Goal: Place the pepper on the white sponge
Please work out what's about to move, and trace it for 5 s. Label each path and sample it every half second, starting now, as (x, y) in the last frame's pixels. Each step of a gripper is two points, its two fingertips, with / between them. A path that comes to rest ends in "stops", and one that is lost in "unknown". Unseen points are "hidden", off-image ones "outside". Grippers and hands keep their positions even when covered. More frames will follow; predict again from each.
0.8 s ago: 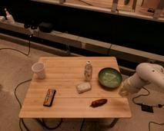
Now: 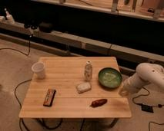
robot's right gripper: (122, 97)/(120, 95) (122, 97)/(120, 95) (122, 97)/(120, 95) (122, 95)/(121, 94) (123, 92)/(119, 89) (122, 94)/(118, 91) (116, 105)/(114, 104) (109, 105)/(100, 95) (113, 108)/(100, 93) (111, 111)/(98, 96) (107, 113)/(94, 99)

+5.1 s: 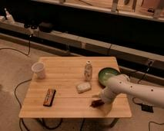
dark red pepper: (99, 103) (98, 104) (99, 96) (89, 88) (83, 87) (80, 87) (79, 87) (79, 87) (81, 85) (83, 84) (82, 83)
robot's right gripper: (106, 113)/(94, 99) (100, 110)/(94, 104) (99, 100)/(97, 98) (88, 92)/(86, 90) (81, 91)/(79, 89) (78, 90)/(76, 88) (78, 91)/(76, 89) (79, 90)/(77, 88) (82, 90)/(77, 85) (88, 93)/(76, 82) (88, 93)/(76, 82)

